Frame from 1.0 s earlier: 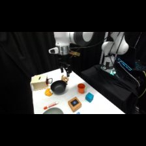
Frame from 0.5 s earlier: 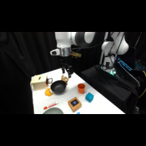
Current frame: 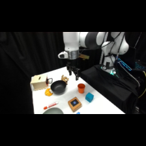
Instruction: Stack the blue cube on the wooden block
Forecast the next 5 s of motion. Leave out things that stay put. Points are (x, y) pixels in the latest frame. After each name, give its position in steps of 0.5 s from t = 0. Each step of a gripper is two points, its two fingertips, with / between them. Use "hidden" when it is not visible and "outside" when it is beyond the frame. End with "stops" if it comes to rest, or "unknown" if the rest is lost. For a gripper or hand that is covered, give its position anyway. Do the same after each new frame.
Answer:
blue cube: (89, 97) (89, 97) (89, 97) (89, 97) (89, 97) (89, 97) (89, 97) (89, 97) (89, 97) (88, 94) (86, 91)
black robot gripper: (70, 75)/(77, 80) (77, 80)/(84, 85) (81, 83)/(88, 89) (84, 87)/(91, 93) (86, 90)/(93, 97) (86, 92)/(93, 99) (86, 94)/(93, 101) (86, 95)/(92, 101) (87, 95)/(91, 99) (86, 92)/(90, 96) (84, 89)/(88, 94)

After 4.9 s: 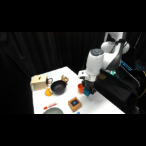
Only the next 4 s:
blue cube: (87, 92) (81, 90) (77, 91) (75, 95) (72, 99) (73, 101) stops
black robot gripper: (85, 90)/(89, 94) (79, 88)/(83, 93) (75, 89)/(79, 94) (73, 93)/(77, 98) (71, 96)/(74, 102) (71, 98)/(75, 103) (72, 98)/(76, 104) (71, 97)/(77, 105) (70, 96)/(77, 106)

